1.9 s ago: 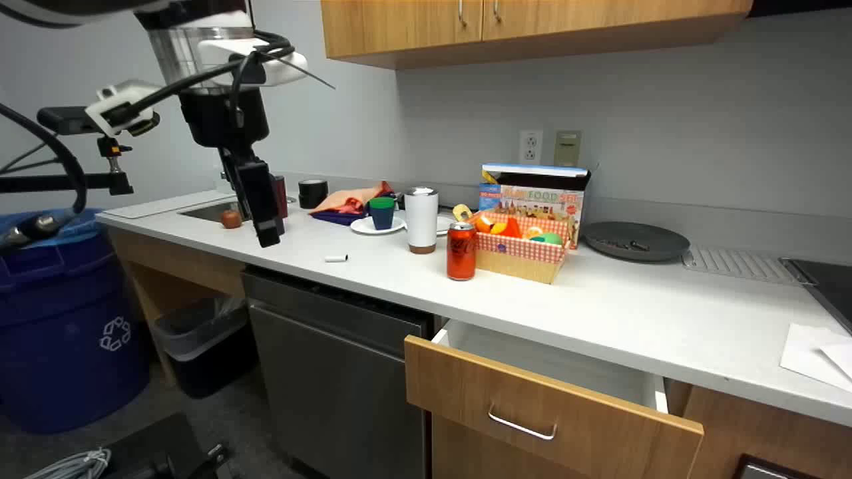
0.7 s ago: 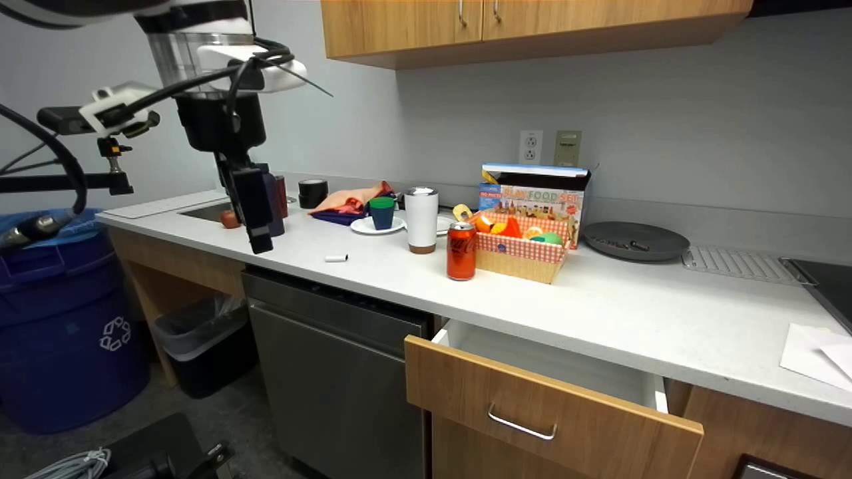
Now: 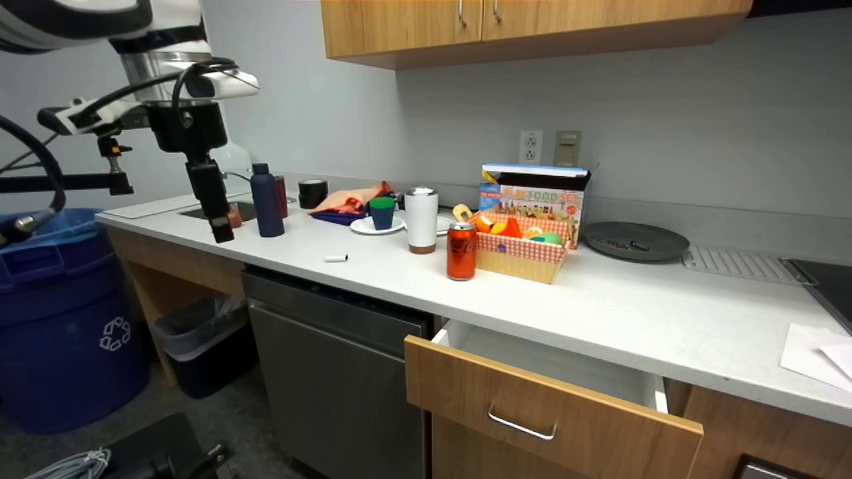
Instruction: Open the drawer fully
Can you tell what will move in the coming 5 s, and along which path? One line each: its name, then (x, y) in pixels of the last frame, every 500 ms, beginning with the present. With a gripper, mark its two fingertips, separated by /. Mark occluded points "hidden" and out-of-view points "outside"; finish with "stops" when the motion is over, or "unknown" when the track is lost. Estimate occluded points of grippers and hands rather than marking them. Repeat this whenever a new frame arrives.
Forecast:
gripper: (227, 238)/(219, 218) (267, 227)/(260, 210) (406, 213)/(392, 197) (461, 250)/(443, 230) (462, 253)/(444, 234) (512, 290)/(496, 269) (584, 339)/(568, 311) (600, 395)/(588, 361) (585, 420)/(579, 384) (581, 425)/(579, 389) (591, 449)/(591, 409)

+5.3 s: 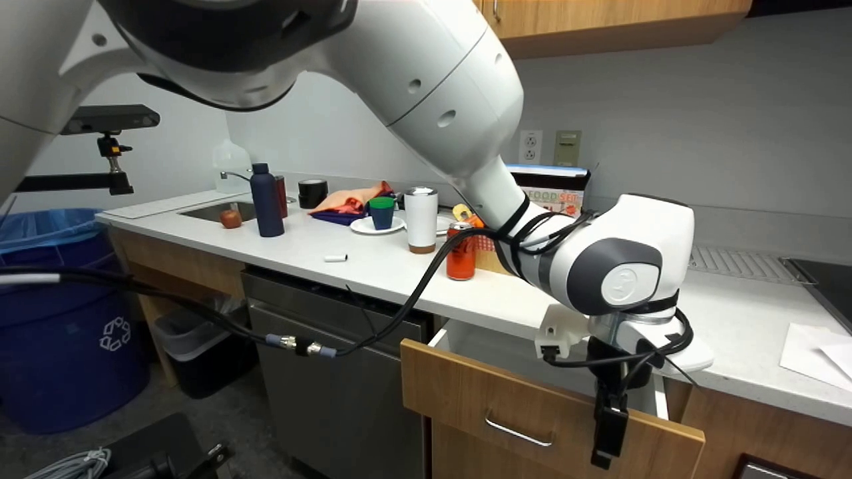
wooden drawer with white interior: (545, 402) (527, 422) (510, 443) (504, 451) (496, 460) stops
gripper: (600, 464)/(600, 422) outside/(608, 470) outside outside outside outside outside outside outside outside outside

